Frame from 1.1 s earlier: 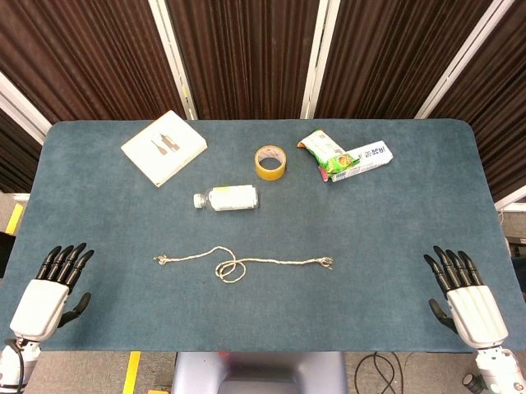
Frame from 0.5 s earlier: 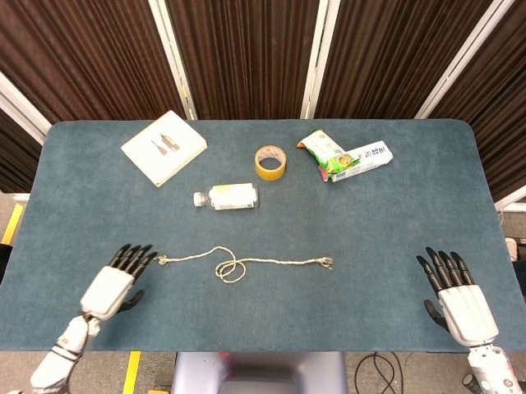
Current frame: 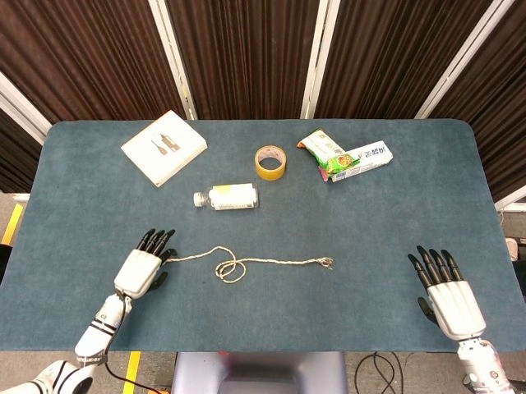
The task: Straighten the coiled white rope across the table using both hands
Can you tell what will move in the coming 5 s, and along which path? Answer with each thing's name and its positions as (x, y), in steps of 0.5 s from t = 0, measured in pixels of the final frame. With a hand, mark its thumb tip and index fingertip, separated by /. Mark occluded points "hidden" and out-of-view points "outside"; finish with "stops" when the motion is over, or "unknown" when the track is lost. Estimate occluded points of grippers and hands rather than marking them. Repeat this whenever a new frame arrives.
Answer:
left robot hand: (165, 273)/(175, 252) (166, 262)/(169, 252) (164, 261)/(167, 253) (161, 263)/(164, 255) (162, 263)/(166, 255) (158, 263)/(161, 256) (155, 262)/(158, 254) (154, 261)/(157, 254) (152, 260)/(155, 253) (151, 259)/(155, 252) (141, 256)/(144, 249)
right robot hand: (420, 298)/(409, 255) (418, 297)/(408, 254) (419, 296)/(408, 253) (417, 297)/(406, 254) (397, 293)/(381, 253) (325, 262)/(320, 236) (321, 260)/(319, 251) (317, 259)/(313, 249) (317, 260)/(313, 250) (321, 257)/(317, 246) (341, 250)/(337, 239)

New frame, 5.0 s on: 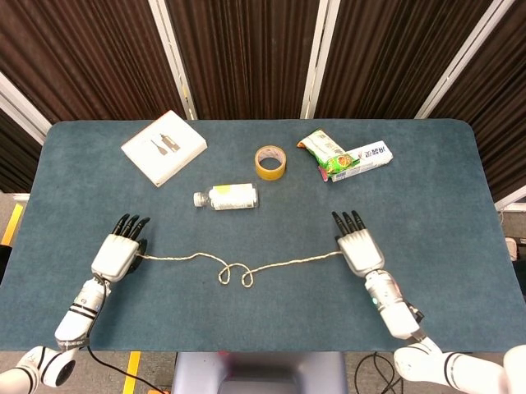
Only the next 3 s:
white rope: (238, 265) (253, 263) (267, 259) (276, 254) (280, 254) stops
left robot hand: (141, 256)/(144, 249) (133, 256)/(136, 248) (131, 256)/(134, 248) (131, 256)/(134, 249) (133, 257)/(136, 250) (132, 259)/(141, 237) (125, 264)/(136, 228)
right robot hand: (341, 250)/(337, 239) (375, 244)/(371, 230) (403, 243)/(400, 226) (420, 244)/(418, 228) (427, 246)/(425, 230) (429, 251)/(425, 223) (434, 263)/(429, 218)

